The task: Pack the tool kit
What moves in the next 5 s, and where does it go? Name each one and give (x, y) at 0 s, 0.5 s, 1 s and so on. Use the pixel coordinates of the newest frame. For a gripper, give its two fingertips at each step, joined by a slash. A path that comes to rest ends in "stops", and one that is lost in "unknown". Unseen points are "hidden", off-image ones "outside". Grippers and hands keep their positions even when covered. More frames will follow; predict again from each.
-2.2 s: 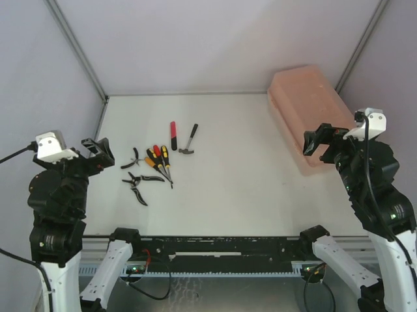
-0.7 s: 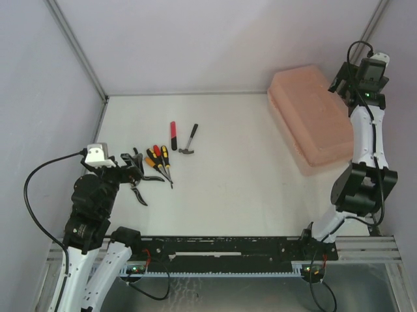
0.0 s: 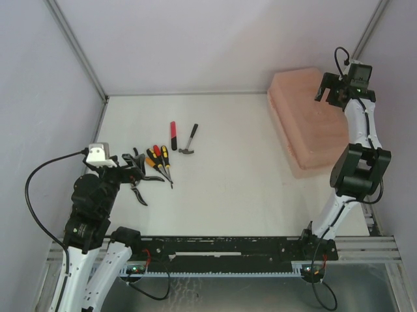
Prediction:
pink plastic toolbox: (310, 122) (274, 133) (266, 134) (266, 134) (265, 136) (263, 141) (259, 150) (257, 155) stops
robot's left gripper: (118, 155)/(143, 153) (122, 155)/(147, 153) (148, 145)/(169, 146) (204, 112)/(221, 115) (241, 118)/(255, 121) (235, 137)/(248, 140) (208, 128)/(228, 133) (200, 112)/(218, 110) (196, 122)/(212, 120) (199, 127)/(214, 125) (199, 127)/(214, 125)
robot's right gripper: (317, 96)/(338, 102) (284, 122)/(306, 123) (288, 121)/(309, 127) (288, 127)/(305, 137) (281, 130)/(296, 139) (272, 146)/(287, 151) (280, 155)/(297, 162) stops

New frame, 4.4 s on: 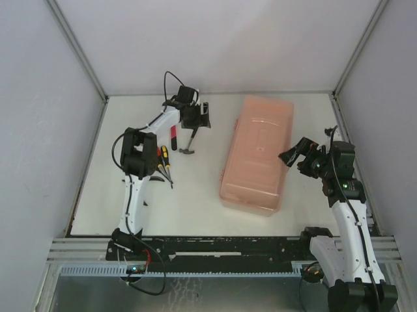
pink plastic toolbox: (257, 155) (257, 155) (257, 155) (257, 155) (257, 155) (257, 155) (257, 155) (255, 155) (251, 154) (247, 153) (243, 152)
small claw hammer: (190, 140) (188, 140) (183, 140) (171, 151) (161, 161) hidden hidden (158, 163) hidden hidden (158, 163)
red and black utility knife: (173, 136) (173, 136) (173, 136) (161, 147) (151, 157) hidden hidden (148, 160) hidden hidden hidden
yellow and black screwdriver: (166, 161) (166, 161) (166, 161) (161, 163) (156, 167) hidden hidden hidden hidden hidden (152, 171)
red-handled screwdriver: (160, 159) (160, 159) (160, 159) (156, 162) (152, 166) hidden hidden hidden hidden hidden hidden
yellow and black screwdriver: (158, 163) (158, 163) (158, 163) (156, 168) (153, 173) (153, 176) stops
orange-handled screwdriver: (155, 166) (155, 166) (155, 167) (151, 171) (148, 175) (147, 177) (146, 179) hidden hidden hidden (146, 179)
robot's left gripper: (195, 127)/(211, 126) (202, 126)/(216, 125) (187, 128)/(201, 124) (172, 138)/(186, 134) (159, 153)/(173, 146) (163, 157)/(180, 151) (162, 159)/(182, 154) (150, 168)/(168, 165) (169, 164)/(186, 164) (187, 145)/(207, 149) (181, 141)/(202, 149)
robot's right gripper: (281, 155)/(298, 163) (280, 155)/(297, 163) (280, 155)/(296, 163) (280, 156)/(296, 163) (280, 157)/(297, 164) (283, 158)/(300, 165) (289, 163)/(306, 170) (271, 179)/(284, 183) (259, 183)/(271, 182) (289, 158)/(299, 169) (281, 154)/(285, 165)

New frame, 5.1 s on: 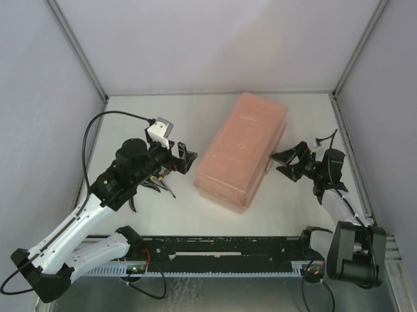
pink plastic toolbox: (242, 152) (239, 151) (237, 151) (235, 150) (234, 149) (233, 147) (233, 143) stops
robot's left gripper: (175, 142)/(197, 152) (181, 144)/(202, 153) (190, 144)/(209, 153) (187, 145)/(207, 152) (189, 146)/(209, 153) (196, 141)/(213, 145) (200, 141)/(217, 144) stops
robot's right gripper: (271, 156)/(276, 166) (275, 157)/(282, 168) (275, 156)/(277, 166) (270, 154)/(271, 164) (264, 154)/(264, 162) (259, 145)/(259, 154) (262, 142)/(261, 152) (264, 146)/(262, 157) (261, 146)/(260, 155) stops

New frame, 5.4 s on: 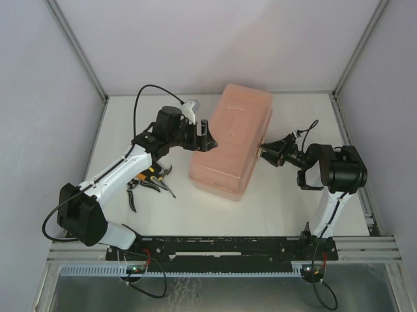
pink plastic toolbox: (231, 142) (232, 141) (234, 141) (234, 141) (235, 140) (232, 140) (229, 139) (226, 137) (222, 135) stops
robot's left gripper: (201, 142)/(217, 144) (201, 142)/(218, 145) (203, 141)/(220, 144) (203, 139)/(222, 143) (204, 129)/(224, 133) (223, 121)/(242, 129) (219, 125)/(236, 133) (213, 120)/(228, 125) (215, 113)/(228, 116) (215, 115)/(230, 119) (216, 117)/(228, 121)
robot's right gripper: (260, 146)/(259, 152) (261, 146)/(260, 152) (263, 146)/(264, 152) (266, 148)/(268, 154) (269, 143)/(267, 152) (266, 141)/(264, 151) (261, 140)/(260, 150) (254, 138)/(253, 147) (252, 128)/(250, 137) (254, 137)/(253, 146) (250, 136)/(248, 145)

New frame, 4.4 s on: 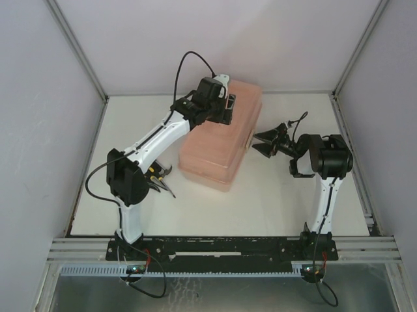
robot's right gripper: (255, 135)/(254, 144) (252, 136)/(250, 146) (246, 136)/(245, 145) (246, 137)/(245, 143) (246, 137)/(245, 143) (246, 138)/(245, 143) (246, 138)/(245, 143) (246, 137)/(246, 144) (247, 137)/(248, 142) (247, 136)/(247, 143) (247, 134)/(245, 141)

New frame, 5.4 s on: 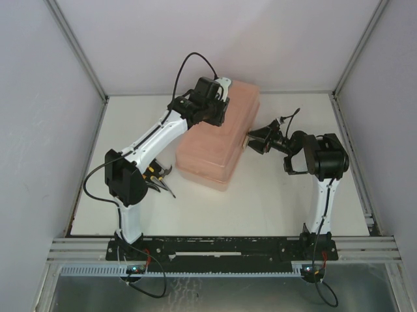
pink plastic toolbox: (218, 135) (218, 134) (217, 134) (217, 134) (216, 133) (218, 129) (219, 125) stops
robot's left gripper: (218, 119)/(225, 121) (218, 119)/(224, 121) (217, 118)/(223, 121) (217, 118)/(223, 120) (216, 118)/(222, 120) (217, 117)/(223, 118) (220, 110)/(225, 111) stops

